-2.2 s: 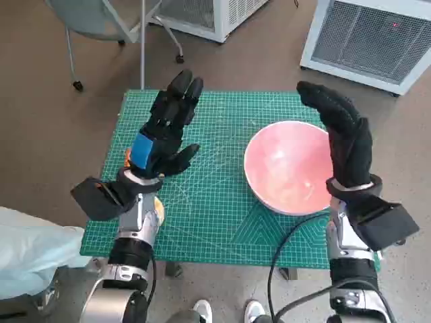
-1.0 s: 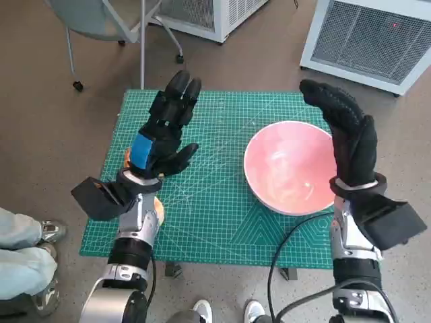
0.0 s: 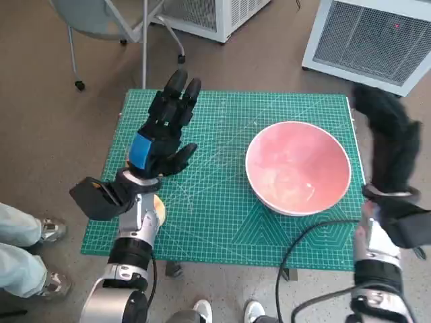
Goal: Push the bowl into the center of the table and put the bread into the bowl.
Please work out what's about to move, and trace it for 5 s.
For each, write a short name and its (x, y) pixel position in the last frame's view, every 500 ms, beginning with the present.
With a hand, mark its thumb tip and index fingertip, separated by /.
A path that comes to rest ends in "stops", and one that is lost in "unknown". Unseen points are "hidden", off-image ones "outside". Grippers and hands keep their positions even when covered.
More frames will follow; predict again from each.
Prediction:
pink bowl: (296, 168) (296, 168) (294, 167) (291, 165) (277, 165) (260, 165) (243, 165) stops
left robot hand: (195, 145)/(197, 80) (195, 146)/(199, 81) (193, 146)/(196, 81) (190, 145)/(193, 81) (182, 147)/(183, 83) (172, 150)/(170, 86) (162, 153)/(158, 89) (164, 153)/(160, 89) (173, 150)/(171, 83) (181, 147)/(182, 77) (189, 144)/(194, 71)
right robot hand: (417, 122)/(355, 87) (429, 124)/(395, 105) (406, 125)/(374, 112) (383, 126)/(352, 118) (363, 121)/(333, 116) (343, 114)/(313, 111) (324, 108)/(294, 106) (337, 94)/(303, 90) (347, 104)/(302, 86) (357, 114)/(301, 83) (367, 124)/(300, 79)

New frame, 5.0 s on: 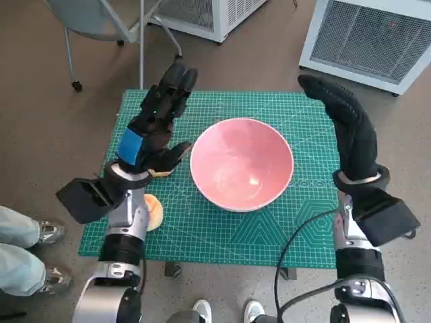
oblong ridged bread: (150, 162) (150, 162) (150, 162) (150, 162) (150, 162) (150, 162) (151, 161) (159, 136) (168, 105) (232, 128) (253, 153)
left robot hand: (189, 144)/(194, 71) (164, 138)/(167, 75) (152, 141)/(160, 95) (149, 152)/(163, 116) (152, 171)/(167, 132) (152, 179)/(166, 143) (154, 175)/(167, 145) (160, 151)/(178, 120) (166, 121)/(191, 87) (219, 139)/(255, 109) (240, 161)/(277, 138)
right robot hand: (367, 124)/(300, 79) (368, 124)/(299, 78) (364, 122)/(293, 78) (361, 121)/(289, 79) (361, 122)/(289, 80) (361, 123)/(290, 82) (363, 125)/(292, 82) (364, 126)/(293, 82) (364, 127)/(294, 83) (365, 130)/(296, 88) (368, 134)/(300, 92)

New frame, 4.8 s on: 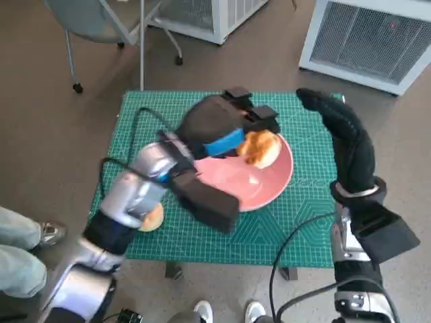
oblong ridged bread: (253, 145) (255, 164) (240, 174) (236, 179) (244, 174) stops
round bread bun: (144, 212) hidden hidden (144, 212) (144, 212) (144, 212) (144, 212) (144, 212) (145, 211) (147, 210) (148, 203)
left robot hand: (239, 154)/(277, 129) (241, 172)/(278, 151) (235, 178)/(279, 143) (220, 189)/(272, 137) (163, 191)/(211, 124) (138, 213)/(182, 148) (132, 224)/(173, 164) (133, 229)/(176, 175) (137, 227)/(173, 185) (142, 224)/(170, 195) (140, 217)/(169, 192)

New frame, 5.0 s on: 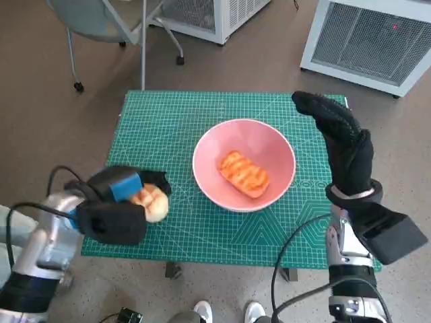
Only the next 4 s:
round bread bun: (148, 203) (156, 157) (224, 135) (260, 155) (253, 163) (264, 168) (259, 156) stops
left robot hand: (140, 217)/(169, 192) (145, 172)/(178, 143) (212, 151)/(246, 121) (249, 168)/(286, 145) (241, 177)/(282, 148) (239, 176)/(286, 138) (238, 174)/(284, 117) (222, 143)/(240, 56) (208, 121)/(211, 39)
right robot hand: (366, 131)/(294, 96) (365, 131)/(294, 96) (364, 135)/(294, 99) (367, 139)/(297, 100) (370, 142)/(302, 101) (371, 140)/(303, 101) (371, 136)/(303, 97) (372, 123)/(301, 83) (372, 106)/(300, 67)

